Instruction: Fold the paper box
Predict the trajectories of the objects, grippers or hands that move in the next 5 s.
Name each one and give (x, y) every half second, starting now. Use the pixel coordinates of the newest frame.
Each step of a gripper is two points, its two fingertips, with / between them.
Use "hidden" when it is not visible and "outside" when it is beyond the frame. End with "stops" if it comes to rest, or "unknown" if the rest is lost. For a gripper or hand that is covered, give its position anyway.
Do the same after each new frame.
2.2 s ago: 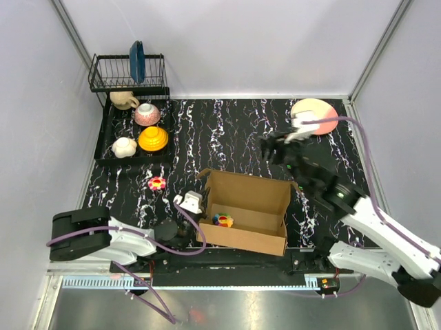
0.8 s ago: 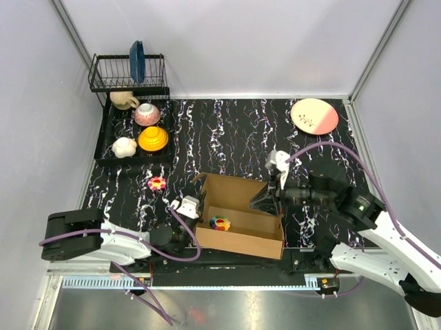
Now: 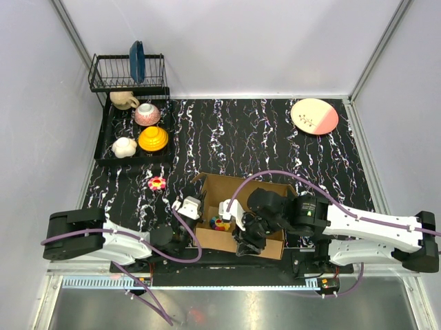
brown cardboard box: (242, 217) (242, 216) (240, 216) (238, 211) (238, 208) (237, 209) (236, 210) (234, 211) (235, 212) (235, 212) (236, 208)
robot's left gripper: (205, 190)/(205, 190) (205, 190)/(205, 190) (204, 190)/(205, 191) (204, 192)/(206, 193) (202, 189)/(210, 192) (195, 192)/(205, 196) (177, 195)/(192, 199) (167, 186)/(184, 187) (193, 185)/(214, 190) (194, 190)/(217, 192) (200, 194)/(222, 195)
robot's right gripper: (237, 253)/(237, 245) (238, 243)/(239, 232) (234, 247)/(236, 238) (233, 231)/(235, 225) (235, 232)/(239, 220) (224, 241)/(224, 224) (234, 190)/(243, 181) (240, 206)/(249, 200) (243, 206)/(254, 202) (262, 201)/(281, 206) (261, 209)/(279, 217)

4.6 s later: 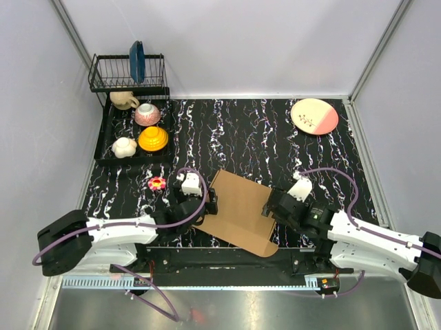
brown cardboard box: (236, 212) (235, 204) (233, 182) (231, 178) (232, 179) (234, 181) (234, 181) (234, 181) (233, 181) (234, 180) (236, 176)
robot's left gripper: (193, 193)/(216, 195) (199, 192)/(220, 192) (192, 180)/(211, 174) (199, 174)/(205, 172) (194, 179)/(207, 174) (184, 171)/(198, 165) (179, 180)/(184, 177) (189, 178)/(189, 178) (193, 178)/(193, 178) (198, 178)/(198, 178) (199, 171)/(199, 171)
robot's right gripper: (265, 207)/(284, 213) (256, 201)/(273, 209) (251, 171)/(267, 178) (251, 169)/(265, 175) (253, 171)/(268, 177) (269, 171)/(283, 176) (281, 183)/(282, 184) (273, 182)/(273, 182) (270, 182)/(270, 182) (271, 183)/(271, 183) (274, 182)/(274, 182)

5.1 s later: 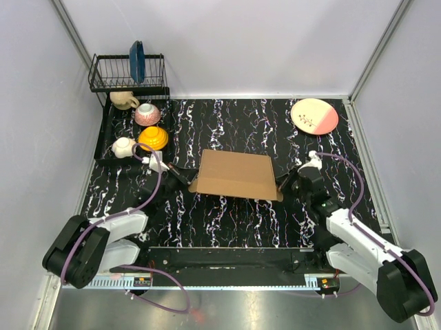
brown cardboard box: (236, 175) (235, 172) (235, 174) (235, 178) (235, 185) (236, 190) (236, 191) (236, 192) stops
robot's left gripper: (198, 169)/(198, 169) (197, 172)/(197, 172) (196, 171)/(196, 171) (195, 172)/(195, 172) (198, 185)/(198, 185) (191, 174)/(191, 174) (199, 182)/(199, 182) (201, 184)/(201, 184) (194, 169)/(194, 169) (197, 181)/(197, 181) (202, 185)/(202, 185)
robot's right gripper: (275, 179)/(275, 179) (274, 171)/(274, 171) (275, 173)/(276, 173) (274, 175)/(276, 176) (274, 189)/(276, 190) (277, 189)/(277, 189) (273, 186)/(273, 186) (273, 186)/(273, 186) (280, 189)/(280, 189) (274, 189)/(274, 189) (275, 190)/(275, 190)

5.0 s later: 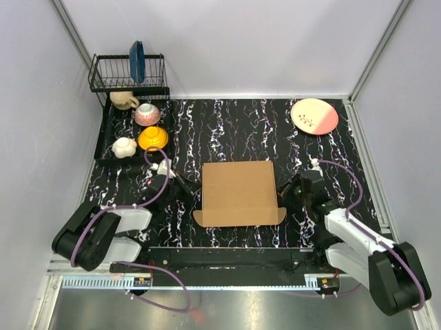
brown cardboard box: (239, 195) (238, 197) (238, 198) (239, 199) (238, 193) (237, 180) (236, 173) (236, 178) (236, 183) (235, 184) (236, 188)
robot's left gripper: (202, 185)/(202, 185) (200, 186)/(200, 186) (198, 191)/(198, 191) (202, 194)/(202, 194) (200, 186)/(200, 186) (197, 167)/(197, 167) (198, 166)/(198, 166) (196, 172)/(196, 172) (198, 189)/(198, 189) (197, 178)/(197, 178) (187, 186)/(192, 184)
robot's right gripper: (276, 189)/(276, 189) (276, 191)/(276, 191) (277, 193)/(277, 193) (276, 197)/(276, 197) (276, 190)/(276, 190) (274, 177)/(274, 177) (273, 175)/(273, 175) (274, 169)/(274, 169) (271, 182)/(271, 182) (272, 180)/(274, 181) (279, 185)/(281, 186)

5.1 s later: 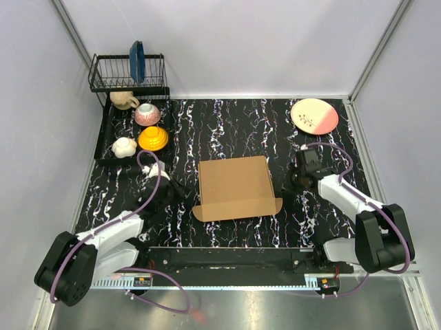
brown cardboard box: (236, 189) (236, 189) (236, 189) (238, 190) (239, 185) (239, 175) (239, 171) (238, 175) (237, 178) stops
robot's left gripper: (189, 189)/(190, 189) (192, 186)/(192, 186) (197, 194)/(197, 194) (201, 195)/(201, 195) (201, 193)/(201, 193) (199, 179)/(199, 179) (198, 168)/(198, 168) (197, 179)/(197, 179) stops
robot's right gripper: (280, 189)/(280, 189) (275, 189)/(275, 189) (274, 194)/(274, 194) (275, 195)/(275, 195) (276, 190)/(276, 190) (277, 175)/(277, 175) (277, 170)/(277, 170) (275, 168)/(275, 168) (276, 178)/(276, 178) (283, 172)/(284, 173) (288, 162)/(296, 164)

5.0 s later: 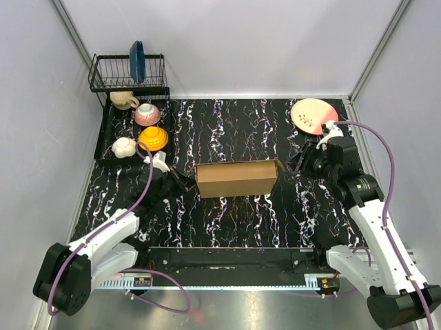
robot's left gripper: (196, 181)/(196, 181) (197, 179)/(197, 179) (197, 177)/(197, 177) (195, 177)/(195, 177) (176, 173)/(186, 170) (172, 169)/(182, 171) (188, 179)/(198, 186) (192, 180)/(200, 185) (195, 176)/(199, 178) (199, 176)/(199, 176) (200, 176)/(200, 176)
robot's right gripper: (288, 162)/(295, 164) (279, 166)/(288, 166) (281, 161)/(287, 162) (283, 161)/(283, 161) (283, 160)/(284, 160) (283, 158)/(283, 158) (283, 158)/(283, 158) (283, 158)/(283, 158) (283, 157)/(283, 157) (282, 158)/(290, 159) (284, 150)/(293, 151)

